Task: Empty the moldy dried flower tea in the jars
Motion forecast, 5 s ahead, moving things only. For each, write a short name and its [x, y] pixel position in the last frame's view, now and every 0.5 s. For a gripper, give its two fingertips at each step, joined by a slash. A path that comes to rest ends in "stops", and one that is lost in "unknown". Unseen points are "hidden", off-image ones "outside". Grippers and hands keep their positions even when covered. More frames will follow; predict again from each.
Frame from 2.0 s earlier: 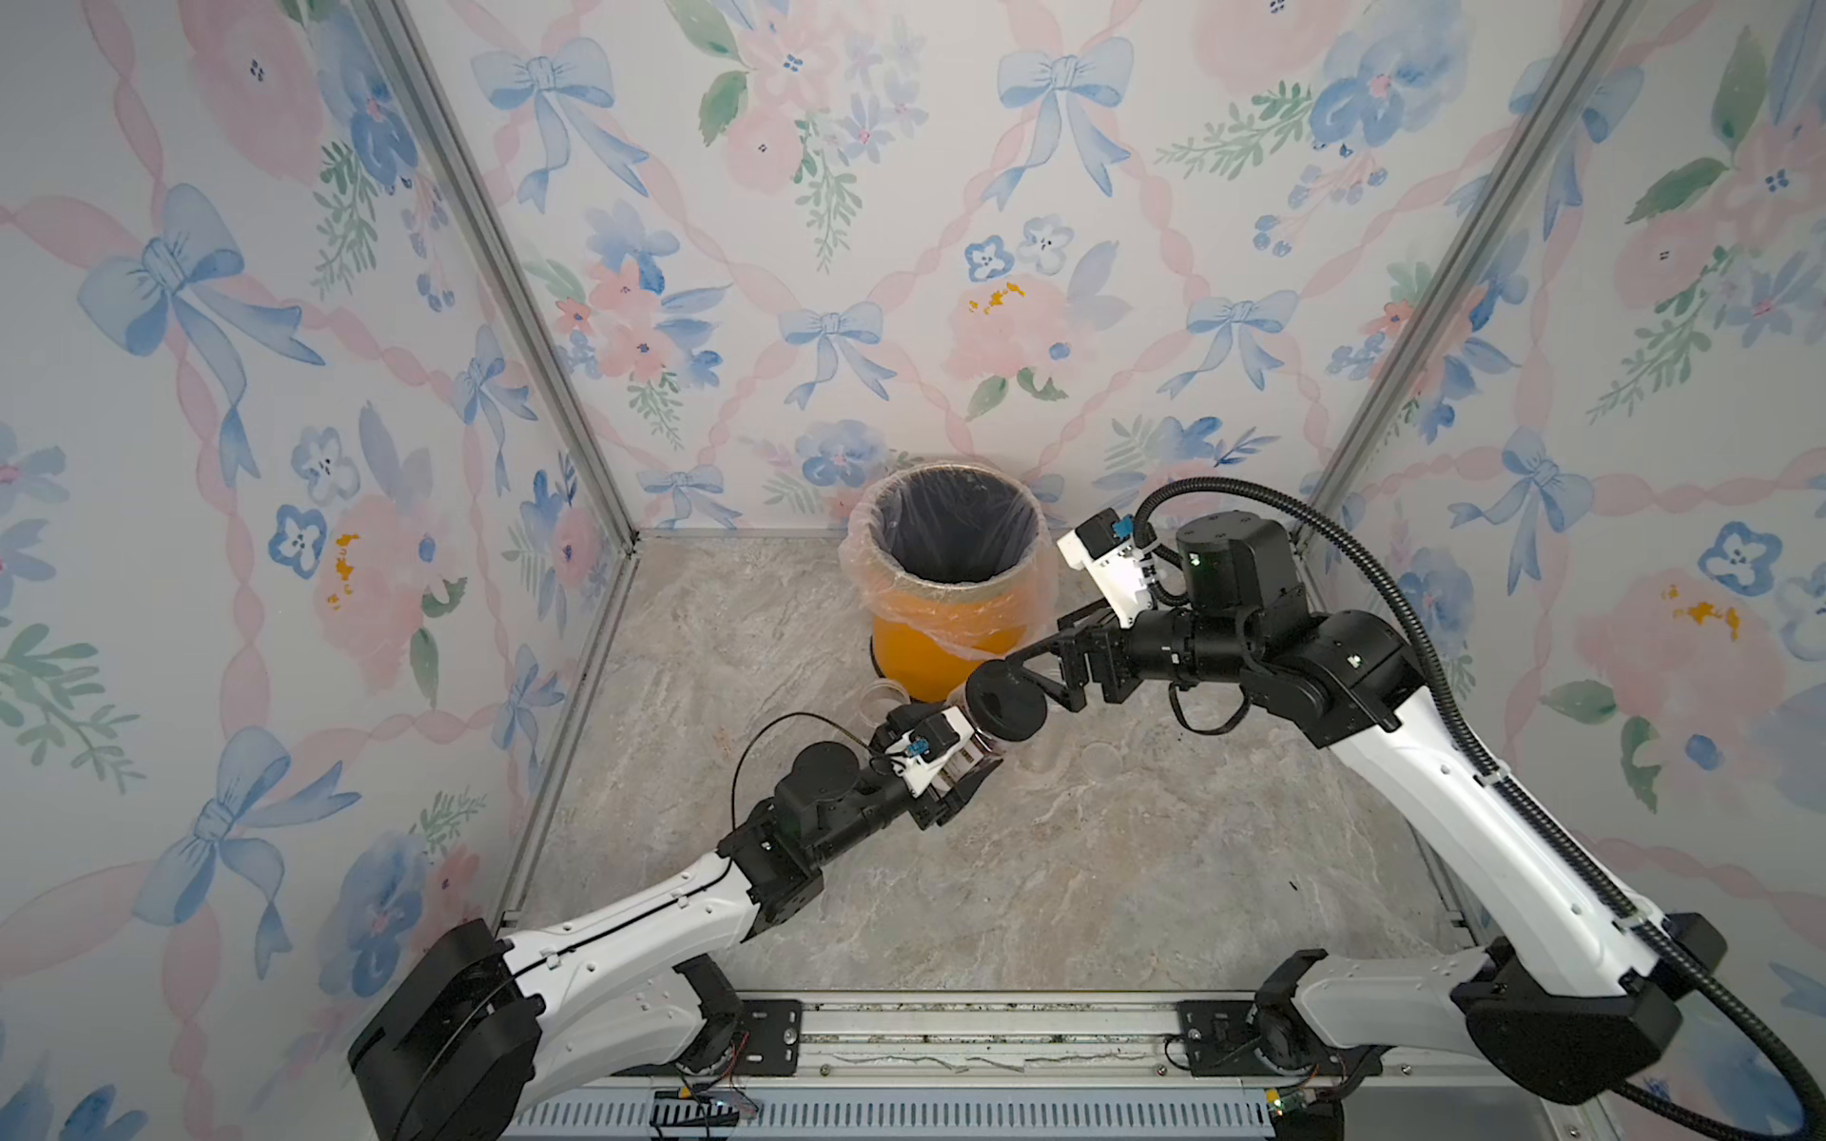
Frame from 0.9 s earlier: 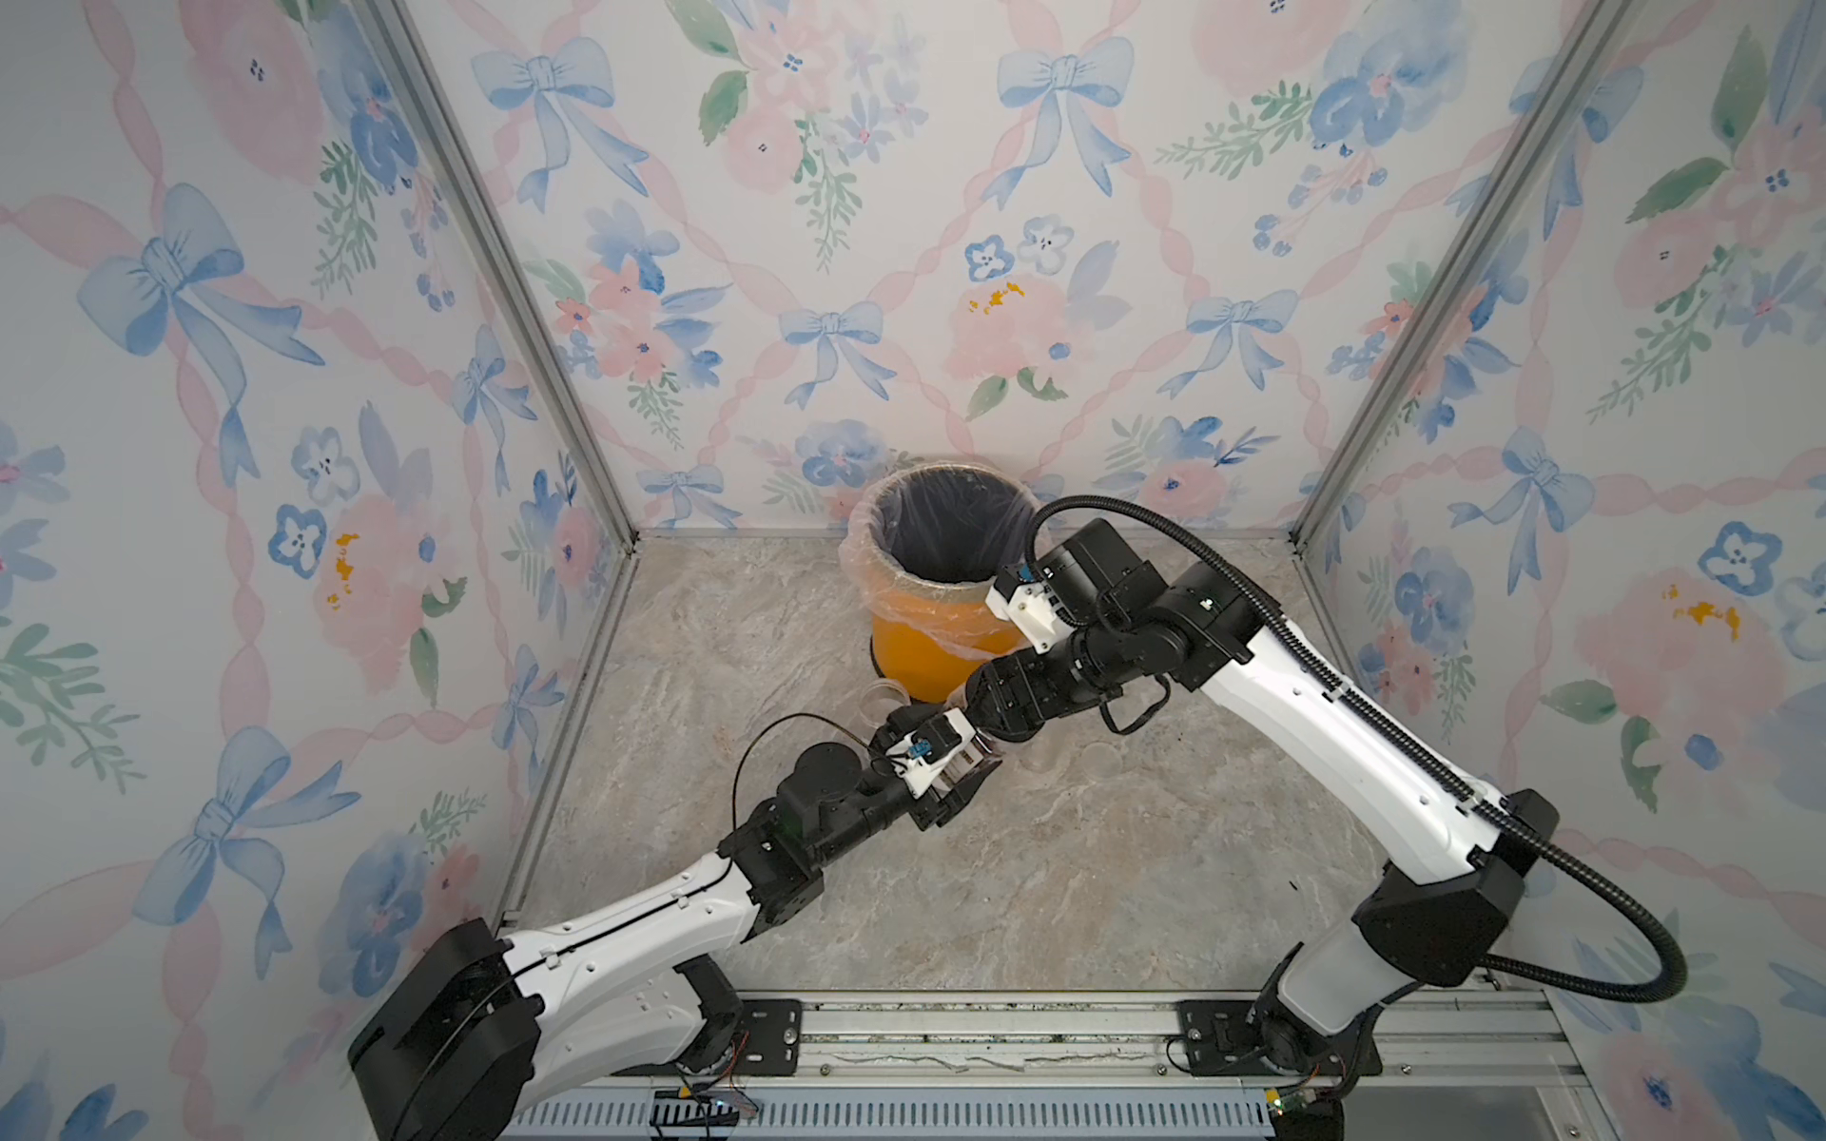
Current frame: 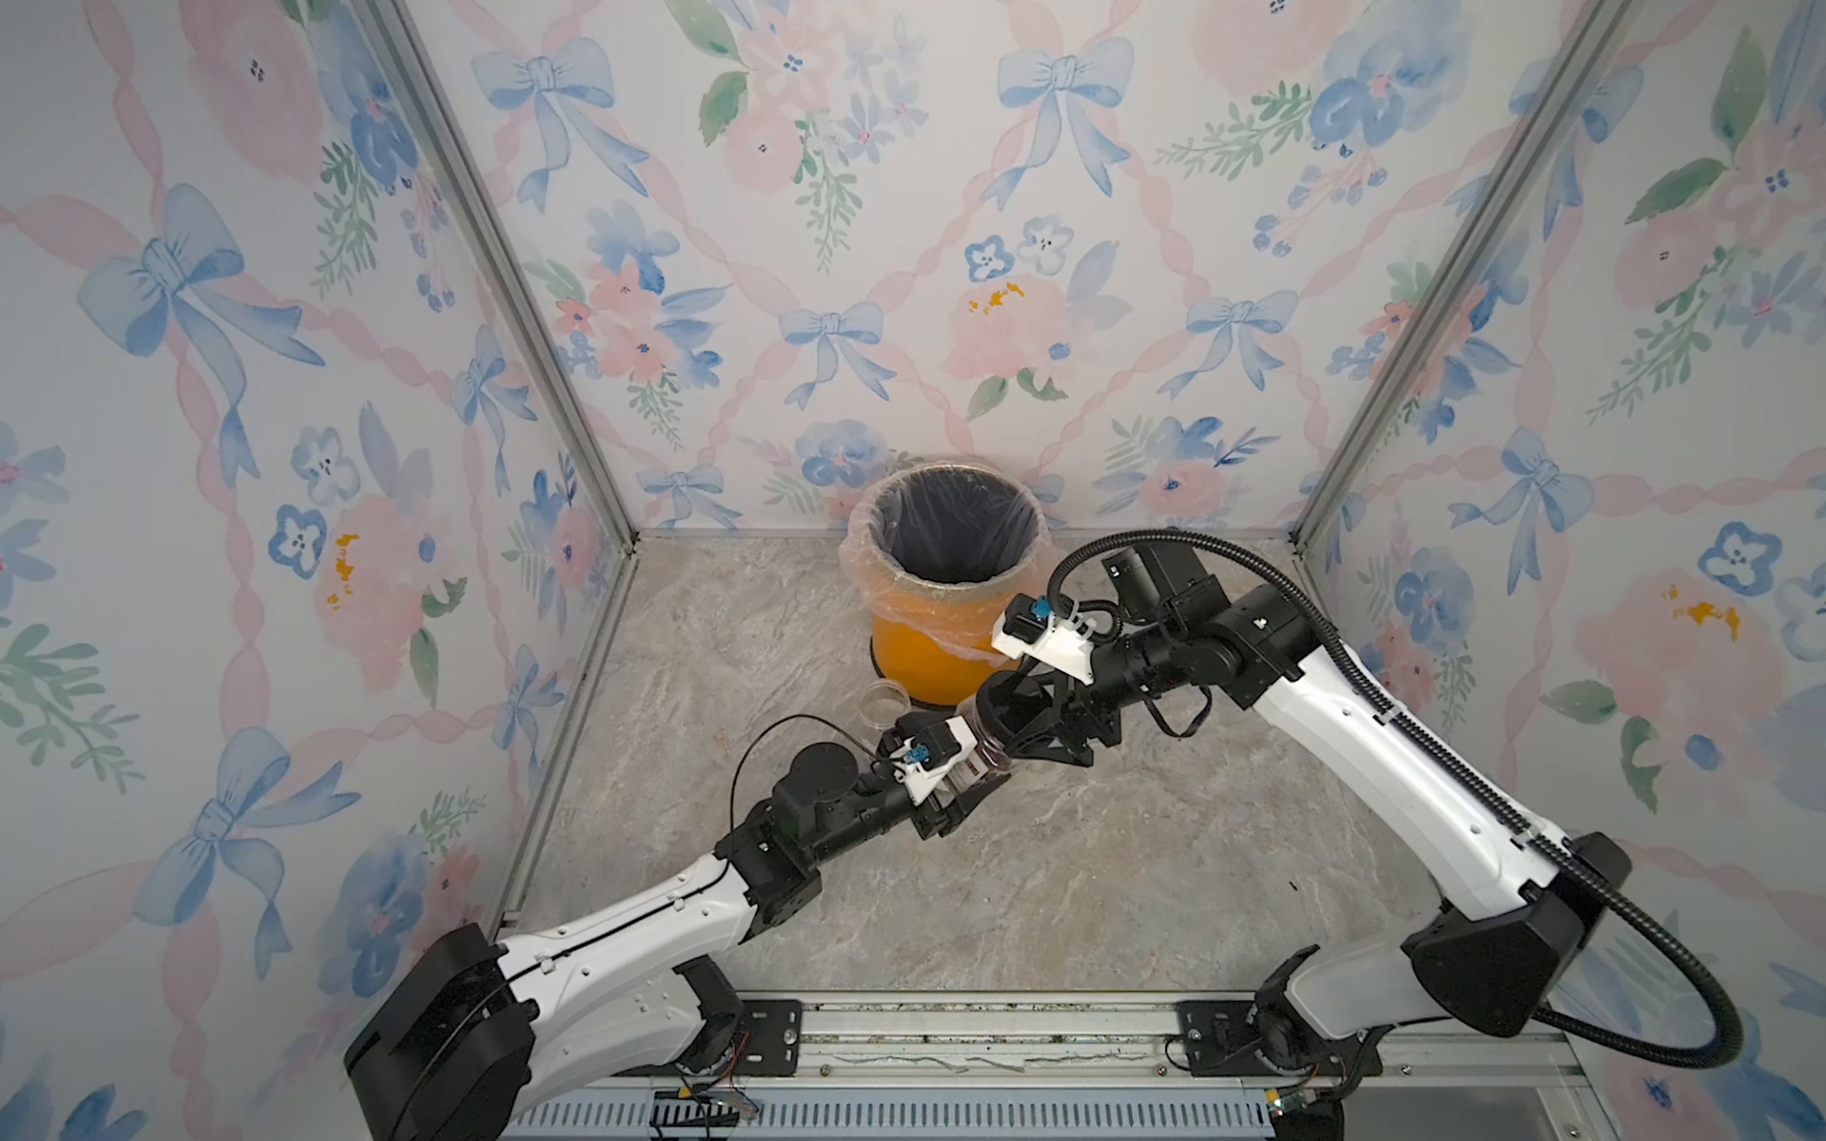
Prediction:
clear jar of dried flower tea: [970, 739] [971, 731] [973, 723] [969, 714] [962, 707] [959, 704] [959, 703] [959, 702] [956, 697] [960, 673] [973, 683]
black jar lid: [1013, 707] [1026, 676] [1039, 645] [1116, 642] [1146, 646] [1133, 646] [1125, 653] [1117, 660] [1116, 662] [1116, 662] hidden
robot's left gripper: [972, 718]/[1005, 776] [973, 714]/[1007, 772] [962, 705]/[999, 759] [947, 692]/[988, 745] [943, 691]/[986, 744] [935, 687]/[979, 740] [935, 687]/[979, 740] [935, 687]/[979, 740] [934, 686]/[979, 738] [934, 656]/[984, 704] [958, 669]/[999, 727]
robot's right gripper: [1007, 748]/[1014, 684] [1014, 748]/[1003, 676] [1022, 696]/[1027, 630] [1098, 640]/[1149, 618] [1127, 660]/[1184, 656] [1107, 637]/[1162, 638] [1096, 638]/[1149, 638] [1087, 656]/[1146, 658] [1095, 658]/[1158, 663] [1057, 640]/[1105, 614] [1036, 734]/[1036, 660]

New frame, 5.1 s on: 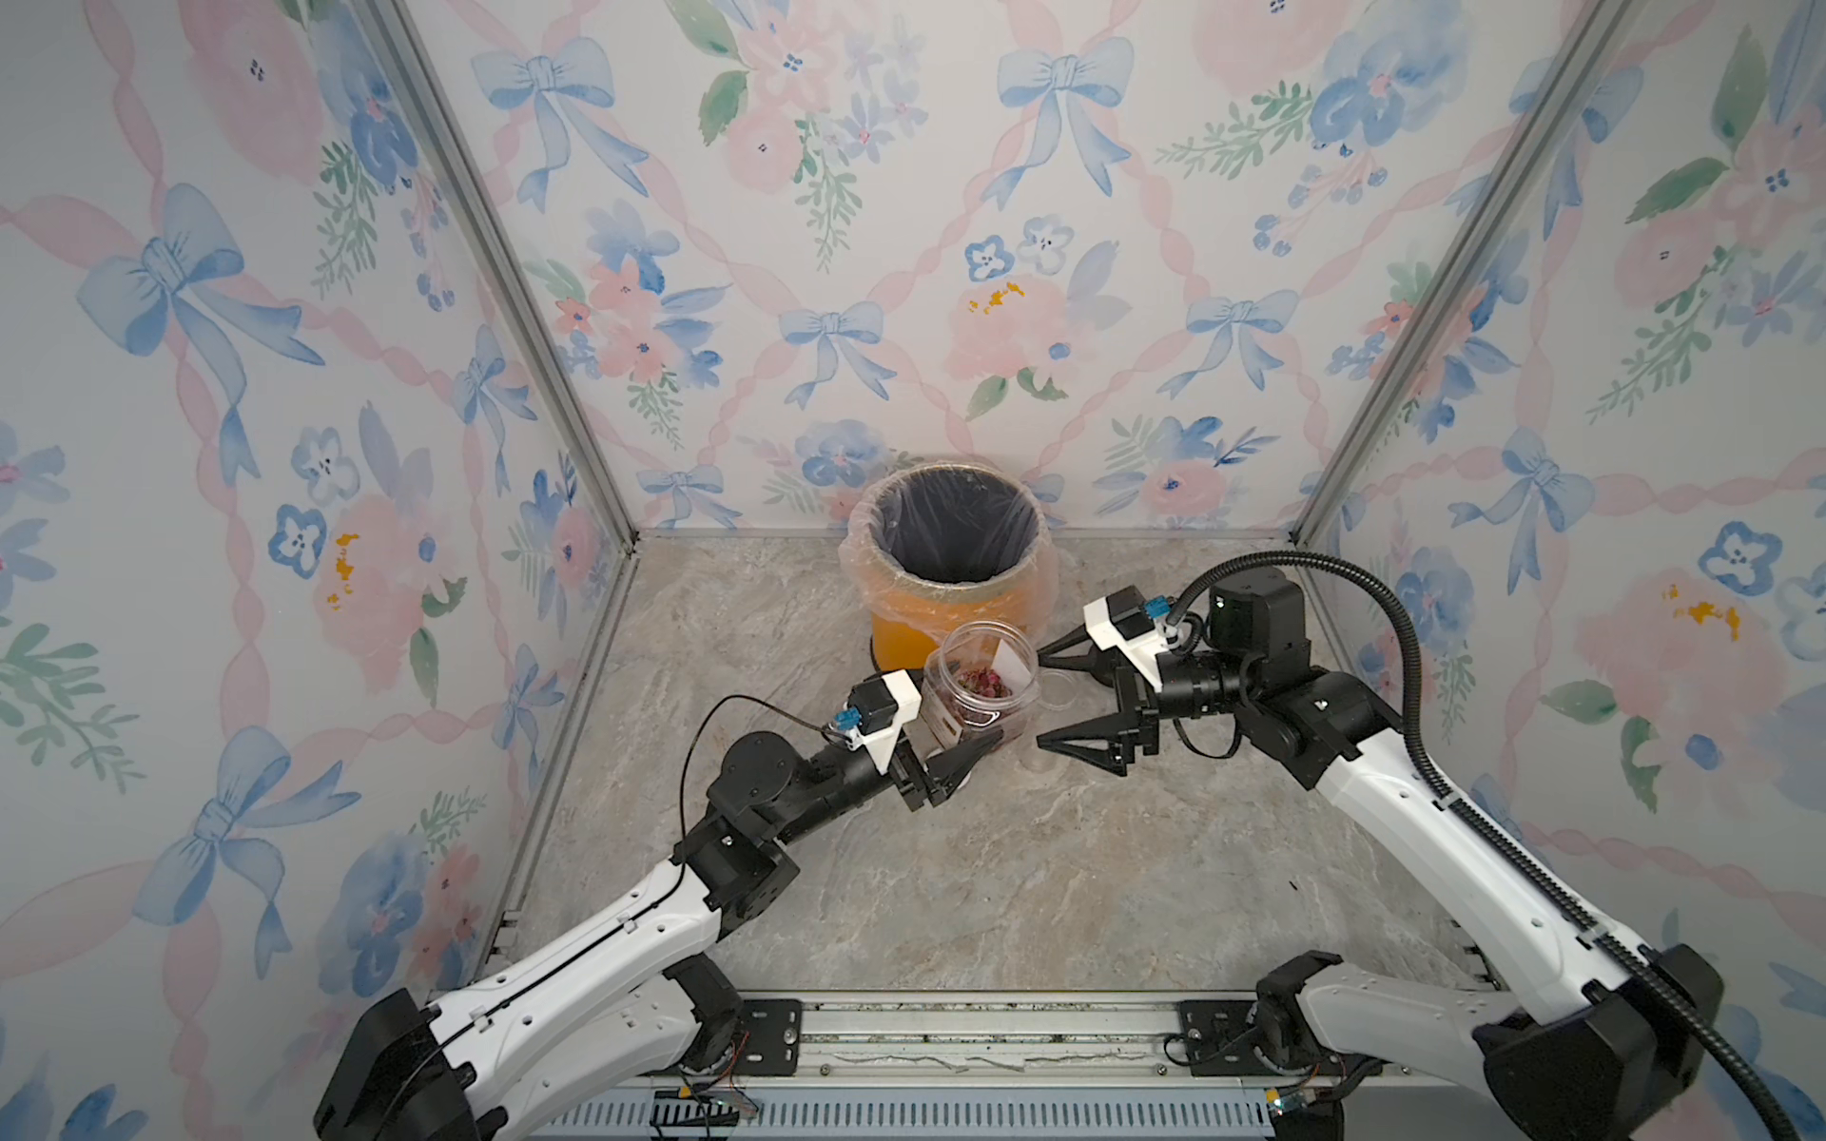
clear jar of dried flower tea: [976, 687] [984, 689] [984, 683] [982, 679] [984, 679] [984, 679] [984, 679] [991, 667] [1000, 642] [1021, 608] [1048, 571]
robot's left gripper: [960, 670]/[998, 730] [973, 674]/[1004, 739] [971, 669]/[1001, 733] [971, 666]/[1001, 729] [974, 665]/[1003, 727] [975, 665]/[1003, 724] [974, 665]/[1003, 722] [950, 655]/[988, 727] [929, 640]/[979, 711] [898, 622]/[959, 687] [878, 625]/[943, 686]
robot's right gripper: [1039, 738]/[1033, 660] [1020, 742]/[1004, 655] [1006, 726]/[989, 651] [1005, 720]/[980, 641] [998, 720]/[972, 640] [995, 715]/[972, 644] [995, 713]/[975, 646] [999, 698]/[983, 636] [1004, 678]/[998, 622] [1029, 613]/[1062, 558] [1042, 590]/[1080, 534]

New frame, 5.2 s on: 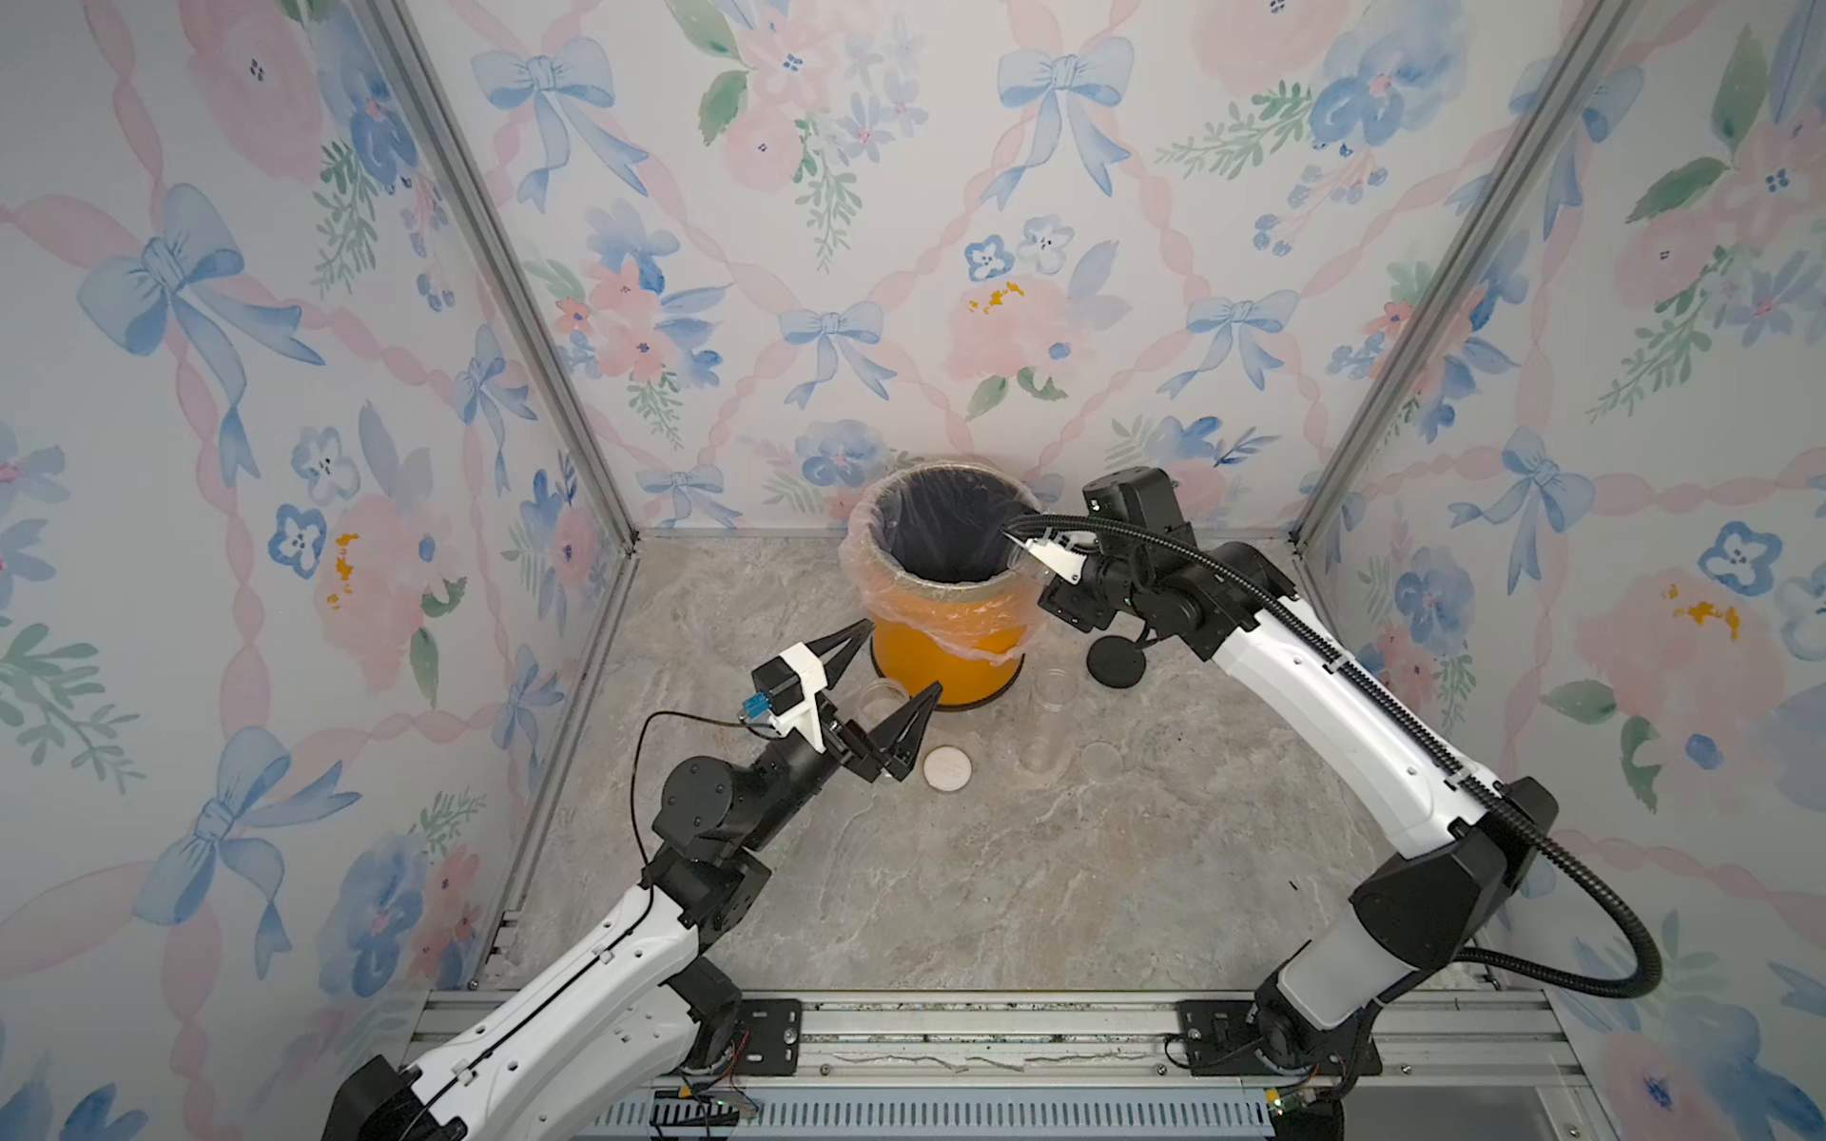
clear jar of dried flower tea: [1059, 556] [1060, 547] [1061, 538] [1065, 531] [1065, 527] [1061, 526] [1057, 526] [1049, 524] [1033, 518] [1024, 513] [1016, 511]
robot's left gripper: [871, 625]/[938, 685] [864, 629]/[932, 687] [859, 636]/[927, 693] [850, 642]/[919, 698] [848, 644]/[917, 700] [830, 651]/[900, 703] [815, 654]/[887, 705] [806, 654]/[878, 702] [796, 654]/[869, 696] stops
robot's right gripper: [1049, 588]/[1083, 530] [1057, 574]/[1079, 510] [1055, 562]/[1062, 498] [1056, 554]/[1046, 495] [1054, 553]/[1036, 496] [1051, 550]/[1029, 495] [1050, 549]/[1025, 496] [1047, 552]/[1023, 500] [1025, 552]/[1005, 498] [1024, 524]/[1004, 469] [1017, 540]/[992, 489]

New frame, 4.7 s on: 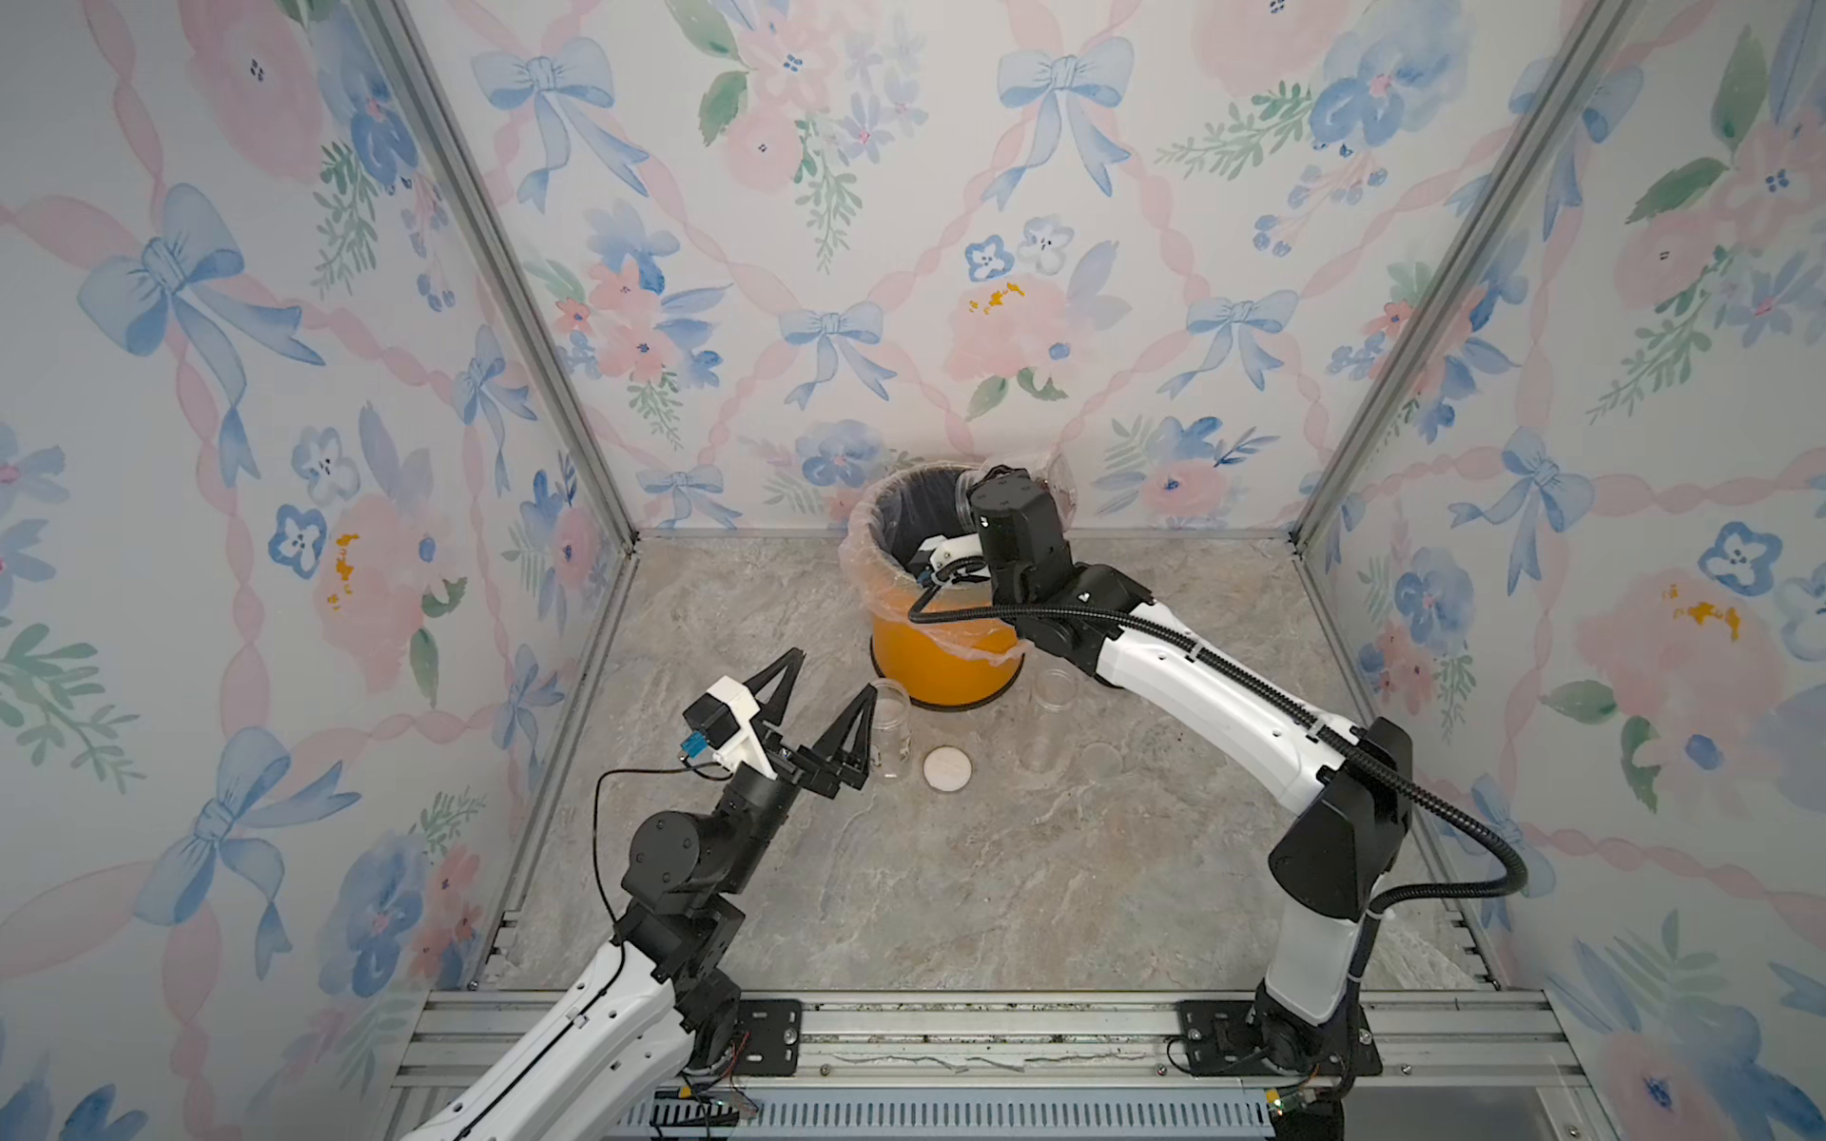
robot's left gripper: [801, 652]/[872, 688] [799, 649]/[871, 684] [796, 649]/[868, 682] [796, 648]/[868, 682] [797, 648]/[869, 681] [802, 565]/[850, 574] [860, 525]/[888, 521] [905, 480]/[942, 482] [949, 505]/[977, 501] [967, 509]/[994, 501] [986, 510]/[1007, 503]
robot's right gripper: [1023, 523]/[1001, 468] [1017, 540]/[992, 489] [1022, 518]/[999, 464] [1018, 534]/[992, 482] [1021, 539]/[995, 487] [1024, 525]/[1008, 469] [1027, 534]/[1037, 473] [1018, 553]/[1041, 491] [1018, 562]/[1037, 500] [1014, 560]/[1027, 498] [1014, 560]/[1023, 499]

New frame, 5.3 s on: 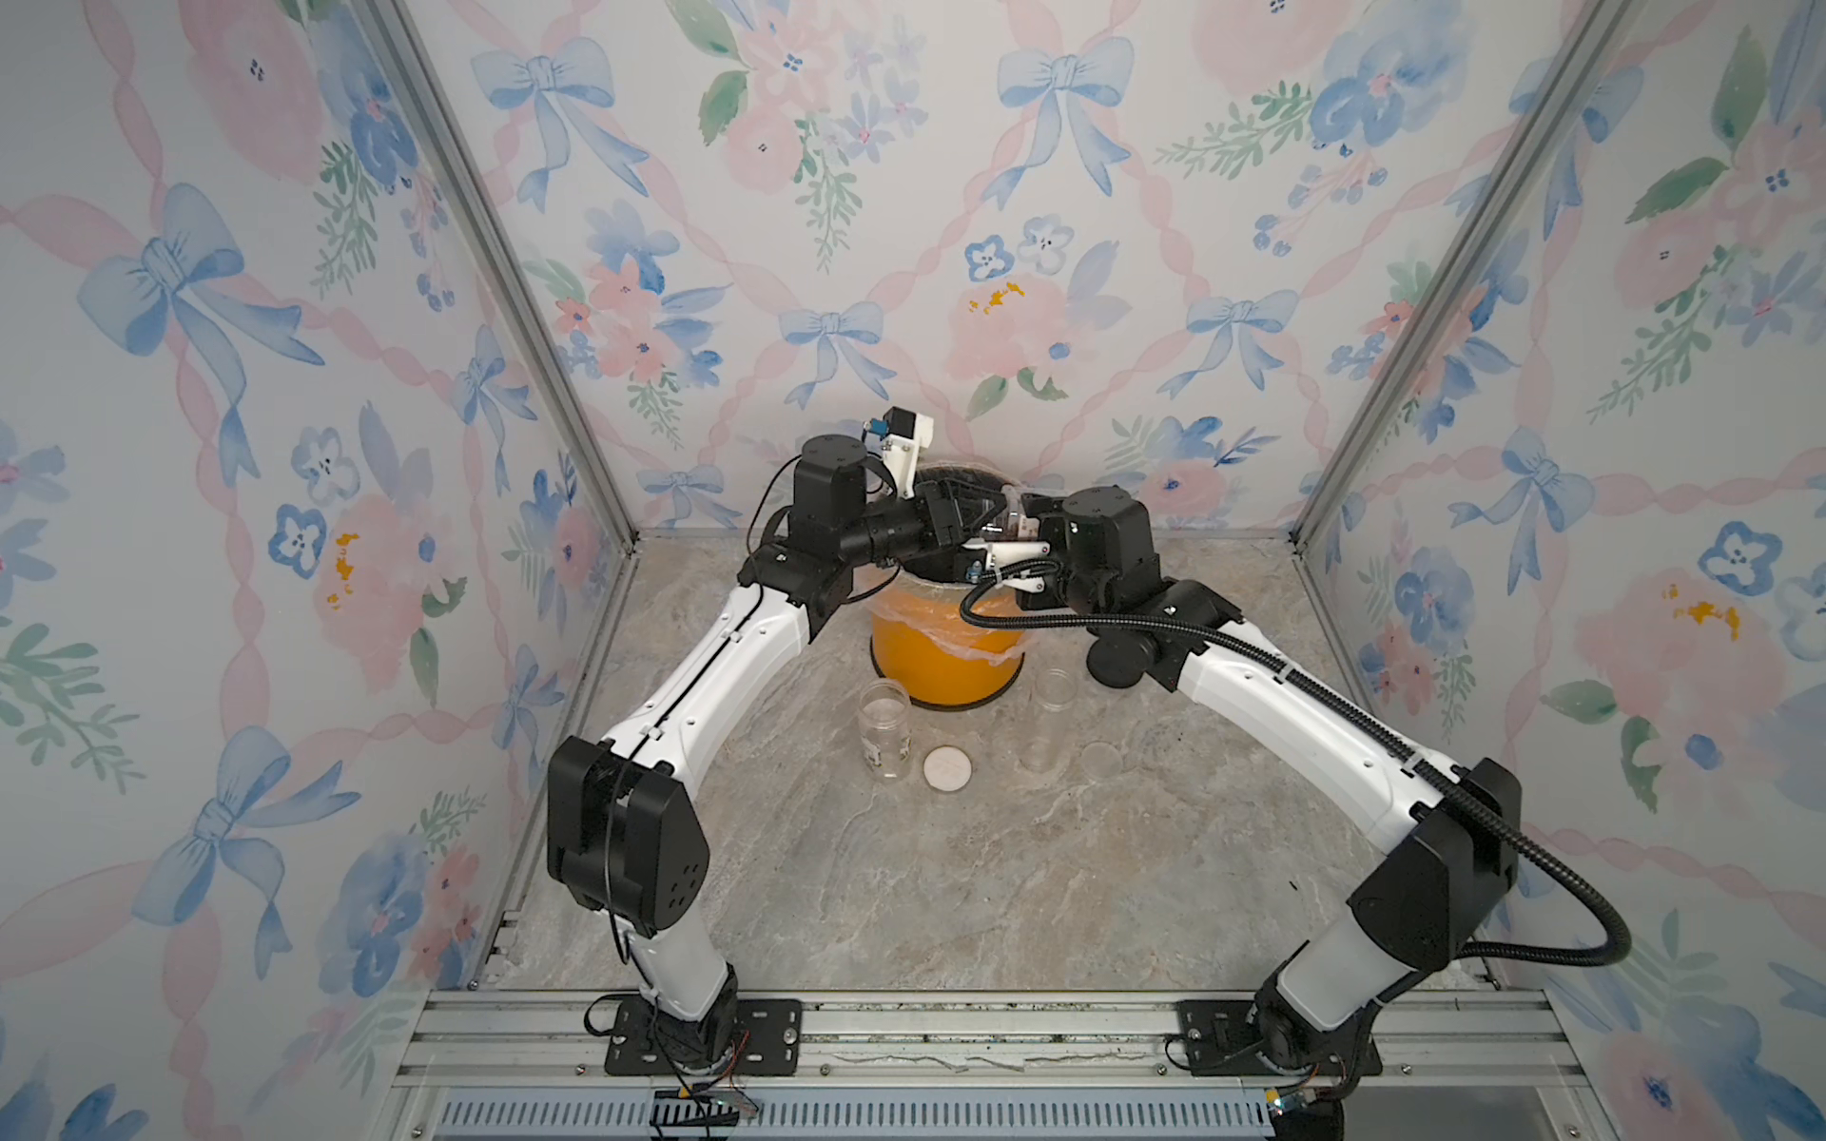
robot's left gripper: [988, 512]/[1007, 505] [992, 518]/[1009, 512] [999, 520]/[1005, 517] [993, 517]/[995, 517] [993, 513]/[994, 512] [992, 511]/[993, 511] [992, 509]/[993, 509] [991, 510]/[992, 509] [1011, 505]/[1012, 505] [1028, 512]/[1030, 511] [1036, 514]/[1037, 514]
robot's right gripper: [1016, 560]/[1024, 499] [1008, 554]/[1019, 497] [1007, 551]/[1013, 497] [1005, 548]/[1011, 495] [1002, 549]/[1011, 490] [994, 559]/[1008, 487] [1011, 572]/[1037, 494] [1117, 459]/[1178, 467] [1092, 477]/[1106, 532] [1096, 481]/[1087, 542] [1083, 486]/[1067, 548]

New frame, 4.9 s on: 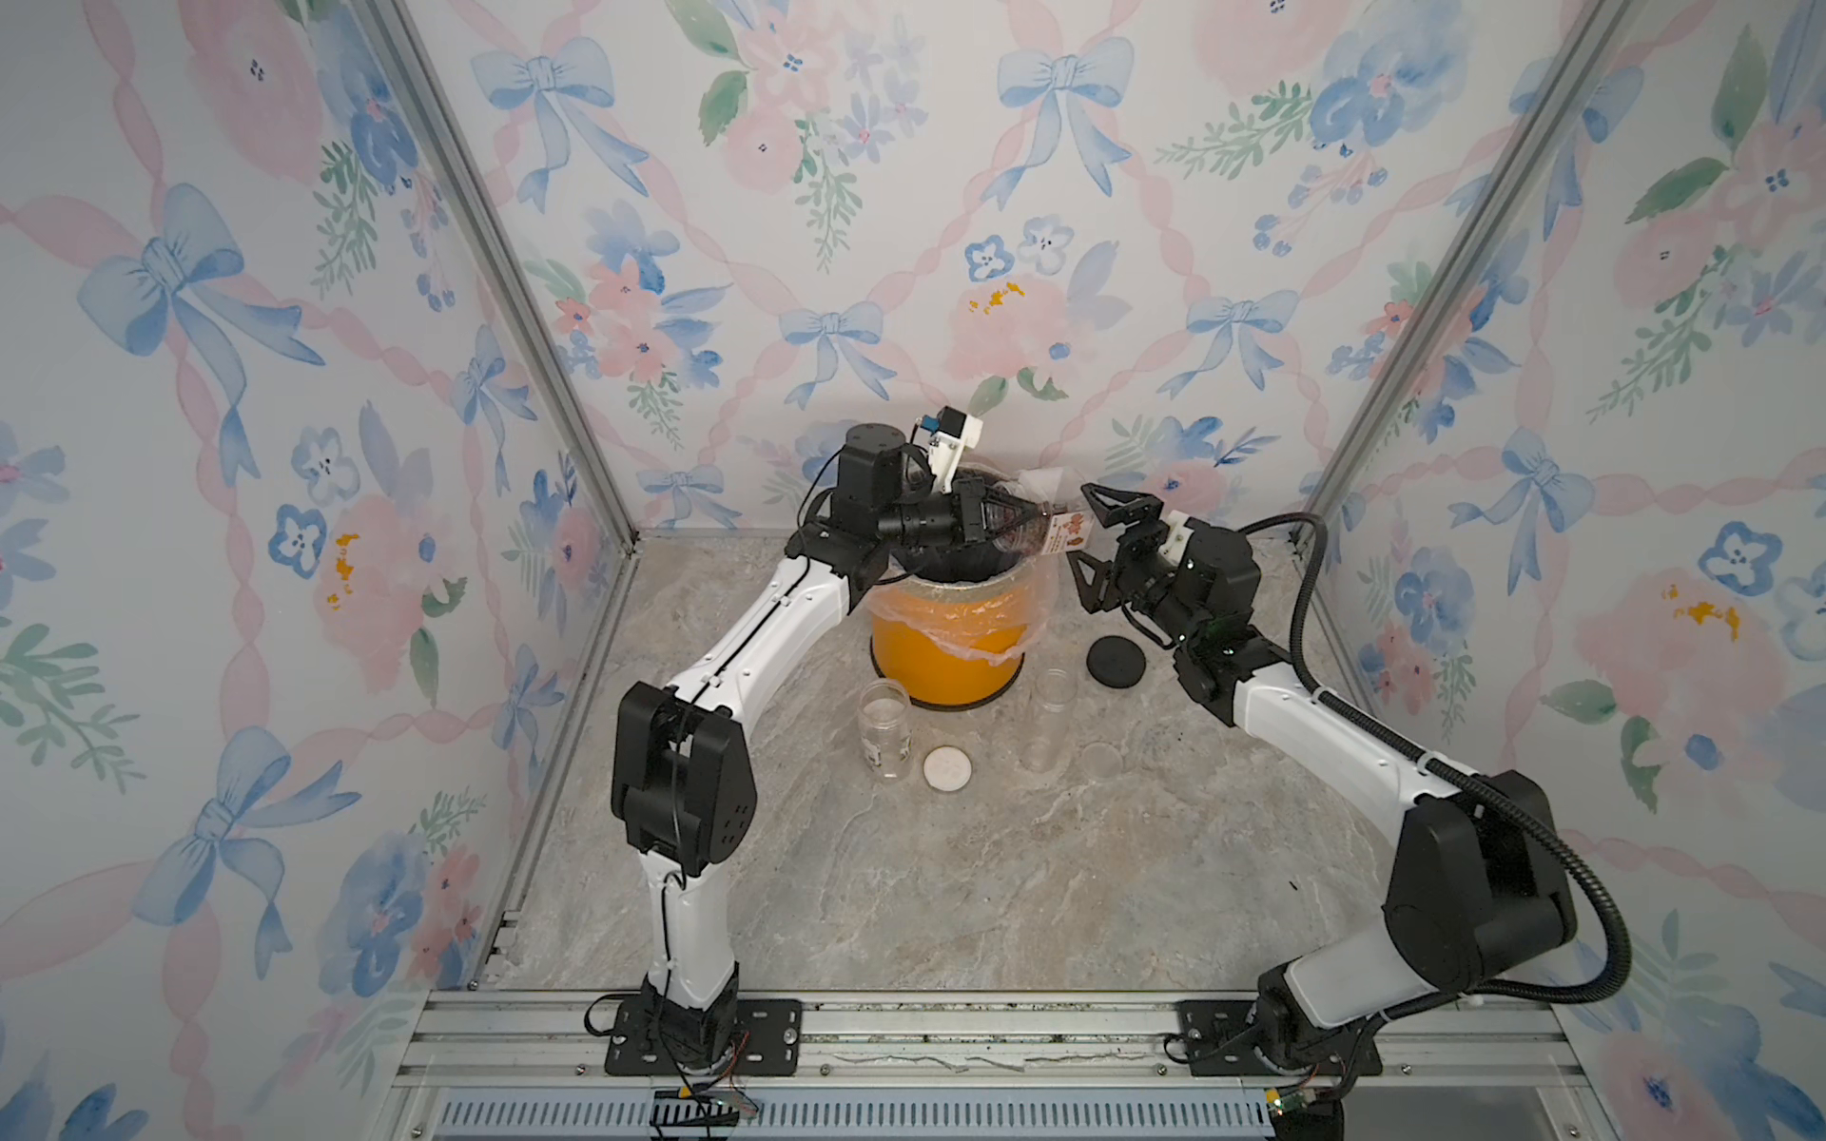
clear jar of dried flower tea: [1038, 511] [1053, 518] [1056, 519] [1060, 512] [1055, 499] [1000, 494] [966, 499] [977, 509] [950, 511] [964, 498] [973, 491]
robot's left gripper: [1032, 513]/[1034, 512] [1047, 519]/[1048, 518] [1048, 521]/[1049, 520] [1002, 524]/[1025, 514] [896, 502]/[938, 490] [871, 531]/[922, 520] [844, 542]/[901, 531] stops
robot's right gripper: [1085, 487]/[1070, 549] [1086, 480]/[1068, 539] [1087, 479]/[1070, 529] [1086, 475]/[1074, 522] [1066, 438]/[1079, 485] [992, 437]/[1042, 460] [929, 474]/[992, 455] [974, 476]/[1032, 476] [938, 471]/[1000, 458] [947, 465]/[1011, 448] [954, 455]/[1016, 451]

